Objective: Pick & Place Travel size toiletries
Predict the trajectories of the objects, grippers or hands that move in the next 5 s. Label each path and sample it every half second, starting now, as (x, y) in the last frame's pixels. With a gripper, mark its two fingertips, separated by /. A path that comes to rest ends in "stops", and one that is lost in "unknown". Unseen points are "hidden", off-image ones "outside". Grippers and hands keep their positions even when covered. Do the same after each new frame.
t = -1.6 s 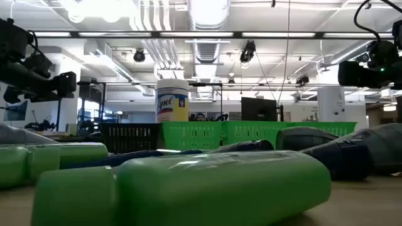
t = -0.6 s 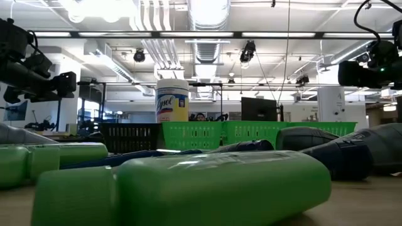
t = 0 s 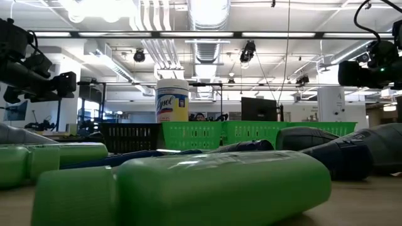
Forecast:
robot's right gripper: (344, 83)/(352, 84) (343, 82)/(353, 84) (342, 82)/(354, 84) (341, 81)/(351, 84) (317, 45)/(315, 55) (309, 18)/(306, 28) (350, 23)/(348, 34) outside outside outside outside

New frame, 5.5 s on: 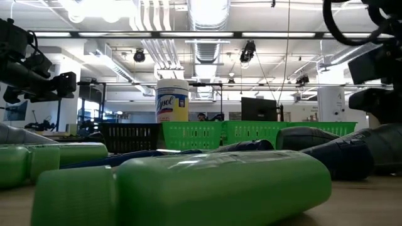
dark gray toiletry bottle: hidden hidden (369, 76) (322, 91) hidden hidden hidden hidden hidden hidden hidden
gray toiletry bottle: (382, 149) (382, 149) (382, 149) (382, 149) (382, 149) (382, 149) (382, 149) (382, 149) (382, 149) (373, 141) (351, 122)
robot's right gripper: outside outside (397, 91)/(389, 101) (295, 101)/(314, 109) (289, 118)/(312, 125) (287, 104)/(316, 112) (343, 82)/(336, 100) (393, 102)/(348, 112) outside/(358, 130) outside/(370, 159) (370, 82)/(371, 86)

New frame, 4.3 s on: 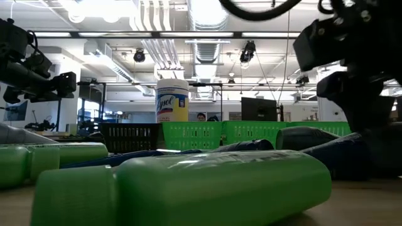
gray toiletry bottle: (382, 149) (360, 130) (338, 111) (320, 117) hidden hidden hidden hidden hidden hidden hidden
robot's left gripper: (62, 98)/(74, 96) (62, 98)/(74, 96) (62, 98)/(74, 96) (62, 99)/(74, 96) (62, 90)/(74, 89) (59, 88)/(71, 90) (64, 81)/(72, 71) (102, 80)/(106, 68) (84, 77)/(89, 57) (46, 91)/(53, 76) outside/(6, 117)
robot's right gripper: outside/(366, 157) (398, 135)/(377, 137) (335, 83)/(357, 87) (307, 115)/(331, 120) (290, 77)/(303, 90) (297, 89)/(311, 98) (298, 91)/(310, 99) (301, 90)/(313, 99) (304, 91)/(311, 98) (312, 89)/(314, 98) (316, 94)/(316, 102)

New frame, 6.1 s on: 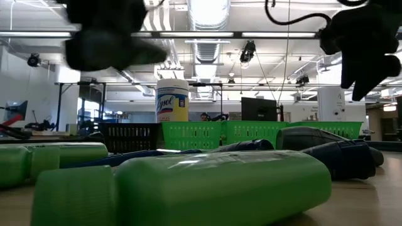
gray toiletry bottle: (121, 51) (212, 6) (239, 1) (242, 2) (244, 1) (244, 0) (245, 1) (258, 21) (286, 67) (309, 107) (312, 125)
robot's left gripper: (130, 72)/(140, 45) (225, 20)/outside (254, 8)/outside (255, 12)/outside (257, 2)/outside (258, 4)/outside (259, 2)/outside (257, 18)/outside (225, 59)/(235, 21) (187, 68)/(196, 42) (161, 84)/(164, 65)
robot's right gripper: (343, 88)/(355, 100) (297, 21)/(307, 53) outside/(254, 27) outside/(258, 14) outside/(238, 10) outside/(237, 3) outside/(238, 8) outside/(242, 14) (286, 79)/(300, 88) (290, 99)/(308, 107) (350, 71)/(344, 91)

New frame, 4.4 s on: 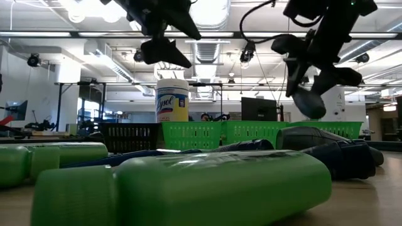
gray toiletry bottle: (308, 103) (312, 125) stops
blue disposable razor: hidden hidden hidden hidden hidden hidden (277, 35) (243, 25) (230, 21) (226, 24) (225, 26)
robot's left gripper: (189, 67)/(199, 39) (168, 81)/(173, 60) (160, 84)/(159, 66) (159, 85)/(160, 66) (159, 85)/(160, 66) (172, 70)/(153, 67) (211, 22)/(200, 32) (215, 18)/(209, 25) (210, 26)/(207, 28) stops
robot's right gripper: (288, 97)/(305, 105) (312, 82)/(322, 96) outside outside outside outside (298, 37)/(297, 41) (236, 20)/(235, 24) (230, 20)/(229, 24) (227, 23)/(227, 27) (225, 25)/(225, 30)

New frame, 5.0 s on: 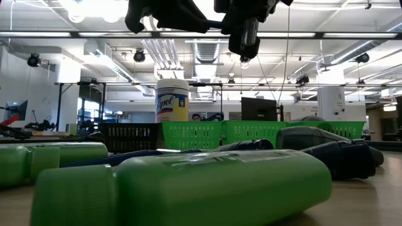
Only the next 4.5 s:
blue disposable razor: (225, 26) (219, 43) (186, 80) (183, 111) (188, 117) (191, 118) hidden hidden hidden hidden
robot's left gripper: (209, 28)/(207, 30) (199, 44)/(198, 45) (166, 74)/(167, 74) (174, 94)/(174, 96) (178, 107)/(178, 109) (183, 108)/(184, 113) (190, 109)/(193, 112) (175, 91)/(175, 86) (126, 125)/(117, 115) (141, 144)/(146, 139)
robot's right gripper: (225, 25)/(225, 30) (222, 24)/(222, 39) (246, 32)/(257, 45) (262, 33)/(275, 46) (267, 32)/(279, 45) (269, 36)/(282, 49) (270, 39)/(283, 51) (288, 44)/(298, 55) (295, 57)/(304, 68) (290, 52)/(299, 61)

